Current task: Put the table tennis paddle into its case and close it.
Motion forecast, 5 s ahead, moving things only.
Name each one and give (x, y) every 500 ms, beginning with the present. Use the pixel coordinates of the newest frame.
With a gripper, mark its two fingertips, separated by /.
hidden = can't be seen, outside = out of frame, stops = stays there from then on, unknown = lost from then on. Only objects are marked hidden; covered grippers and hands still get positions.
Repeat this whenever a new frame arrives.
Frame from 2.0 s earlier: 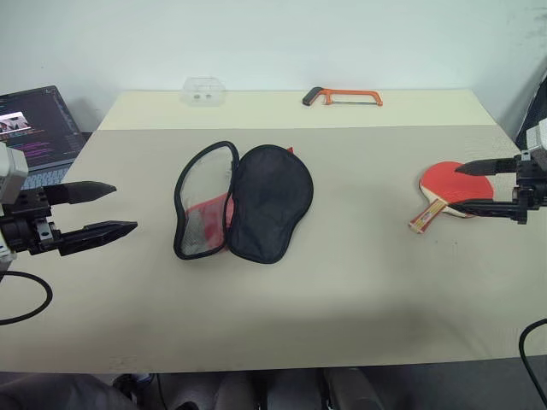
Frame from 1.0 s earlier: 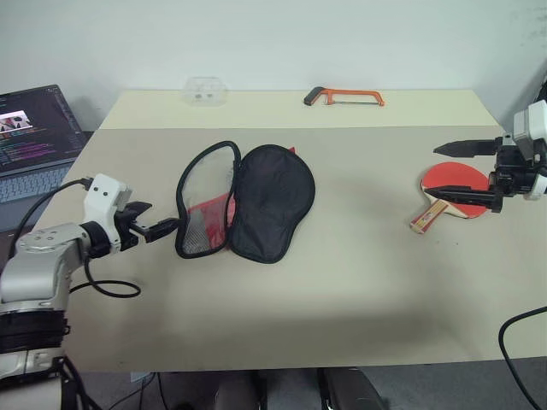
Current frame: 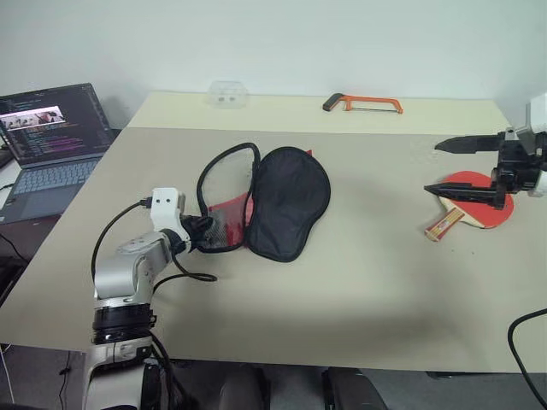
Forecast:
red and black paddle case: (263, 202) (290, 183) (331, 183) (339, 172) (334, 171) (331, 178) (346, 172) (356, 169) (360, 172) (350, 176) (347, 176)
plush whale keychain: hidden (283, 171) hidden hidden hidden (285, 170) hidden hidden (296, 166) stops
left gripper: (211, 220)/(214, 222) (230, 180)/(232, 184) (284, 166)/(287, 169) (292, 154)/(295, 157) (285, 163)/(288, 165) (278, 178)/(281, 180) (296, 165)/(300, 167) (310, 159)/(314, 162) (315, 162)/(318, 165) (303, 167)/(318, 173) (303, 153)/(338, 159)
right gripper: (434, 148)/(423, 188) (426, 146)/(417, 186) (425, 145)/(415, 185) (426, 145)/(416, 185) (427, 146)/(417, 187) (427, 149)/(418, 190) (428, 150)/(418, 191) (427, 150)/(418, 191) (422, 150)/(414, 191) (411, 150)/(403, 190) (429, 137)/(405, 167)

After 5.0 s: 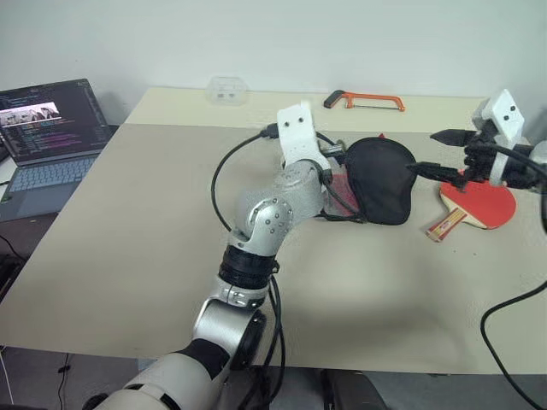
red and black paddle case: (347, 176) (344, 174) (340, 173) (339, 173) (334, 174) stops
red table tennis paddle: (474, 204) (465, 199) (462, 197) (462, 197) (453, 197) (424, 174) (395, 150) (373, 152) (359, 163) (363, 167) (362, 169)
plush whale keychain: (296, 166) (291, 162) (286, 162) (285, 161) (281, 163) stops
left gripper: (303, 153)/(338, 159) (283, 163)/(309, 188) (259, 185)/(275, 220) (263, 211)/(279, 243) (260, 185)/(279, 219) (260, 188)/(279, 221) (261, 192)/(279, 223) (261, 195)/(280, 227) stops
right gripper: (429, 137)/(405, 167) (497, 165)/(470, 167) (463, 197)/(437, 198) (450, 217)/(426, 210) (435, 219)/(428, 214) (414, 199)/(407, 196) (393, 179)/(385, 178) (377, 179)/(369, 179) (368, 187)/(360, 187) (372, 192)/(362, 192) (376, 189)/(359, 189)

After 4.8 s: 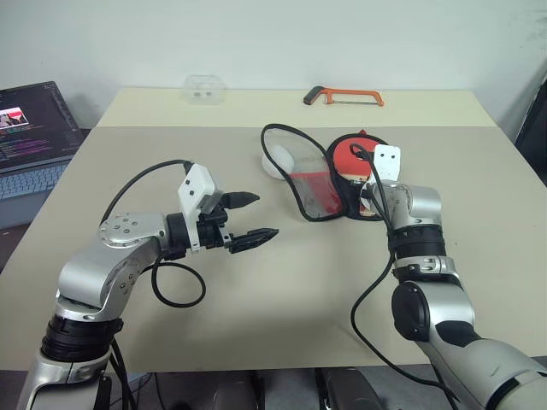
red and black paddle case: (331, 174) (332, 174) (339, 175) (342, 176) (354, 174) (373, 170) (376, 172) (375, 175) (371, 177) (369, 177) (363, 176)
red table tennis paddle: (362, 168) (363, 169) (370, 170) (375, 171) (377, 173) (383, 175) (378, 174) (375, 174) (371, 174) (369, 173) (363, 173)
plush whale keychain: (279, 162) (279, 162) (286, 162) (289, 163) (292, 163) (297, 164) (293, 164) (292, 165) (289, 165) (286, 165) (282, 165)
left gripper: (260, 197)/(279, 231) (257, 195)/(278, 228) (250, 189)/(271, 219) (262, 184)/(275, 201) (305, 178)/(312, 186) (360, 169)/(365, 173) (349, 186)/(352, 190) (293, 204)/(294, 207) (245, 223)/(246, 225) (236, 237)/(237, 240) (234, 237)/(235, 239)
right gripper: (372, 194)/(360, 194) (382, 183)/(358, 182) (421, 176)/(389, 180) (454, 177)/(429, 195) (464, 174)/(446, 199) (472, 166)/(450, 192) (470, 158)/(454, 183) (439, 165)/(442, 184) (412, 174)/(429, 190) (396, 187)/(409, 207) (375, 188)/(383, 207)

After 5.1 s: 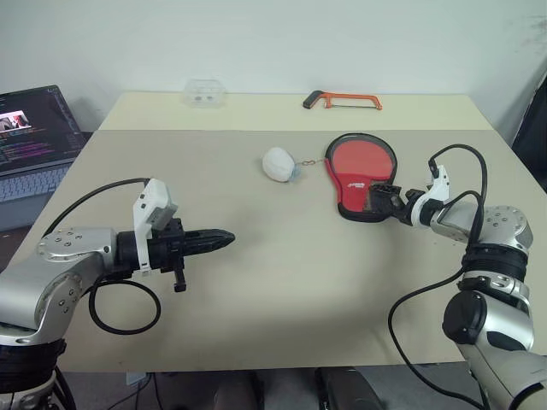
red and black paddle case: (362, 176) (360, 175) (357, 179) (348, 204) (336, 243) (324, 281) (320, 286) (322, 289) (325, 290) stops
red table tennis paddle: (362, 173) (360, 171) (357, 176) (348, 199) (336, 236) (323, 272) (319, 276) (322, 278) (325, 279) stops
plush whale keychain: (280, 165) (280, 165) (281, 164) (284, 169) (292, 182) (299, 196) (296, 198) (304, 198) (310, 198) stops
left gripper: (234, 236)/(235, 238) (236, 236)/(237, 238) (236, 235)/(237, 237) (236, 235)/(237, 237) (236, 237)/(237, 239) (236, 238)/(237, 241) (236, 241)/(237, 244) (238, 241)/(239, 243) (294, 241)/(295, 244) (328, 244)/(334, 252) (332, 255)/(338, 261)
right gripper: (370, 187)/(378, 207) (371, 195)/(375, 204) (366, 205)/(368, 210) (359, 232)/(360, 237) (350, 274)/(351, 279) (341, 315)/(342, 321) (332, 322)/(334, 329) (365, 321)/(357, 344) (377, 227)/(363, 257) (357, 180)/(341, 206) (327, 187)/(312, 208)

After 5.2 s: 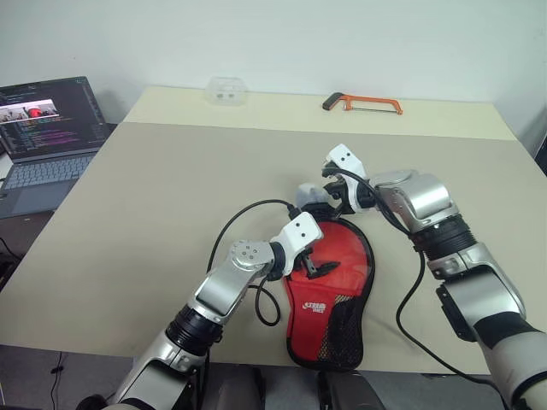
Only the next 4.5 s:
red and black paddle case: (327, 291) (327, 290) (328, 289) (334, 291) stops
red table tennis paddle: (327, 280) (327, 279) (329, 278) (335, 280) (339, 283) (339, 284) (337, 284) stops
plush whale keychain: (313, 199) (326, 188) (352, 180) (412, 202) (451, 271) (439, 346) (409, 406) (417, 367) (426, 328) (431, 305)
left gripper: (333, 260)/(340, 264) (335, 263)/(341, 267) (338, 266)/(344, 270) (341, 271)/(347, 274) (343, 274)/(349, 277) (341, 275)/(347, 279) (334, 276)/(340, 279) (291, 242)/(298, 259) (248, 208)/(256, 239) (197, 194)/(206, 231)
right gripper: (315, 190)/(300, 208) (326, 183)/(315, 196) (352, 177)/(344, 186) (415, 199)/(407, 209) (454, 265)/(454, 282) (443, 339)/(451, 353) (414, 399)/(426, 408) (447, 337)/(453, 357) (479, 275)/(481, 304) (515, 243)/(513, 278)

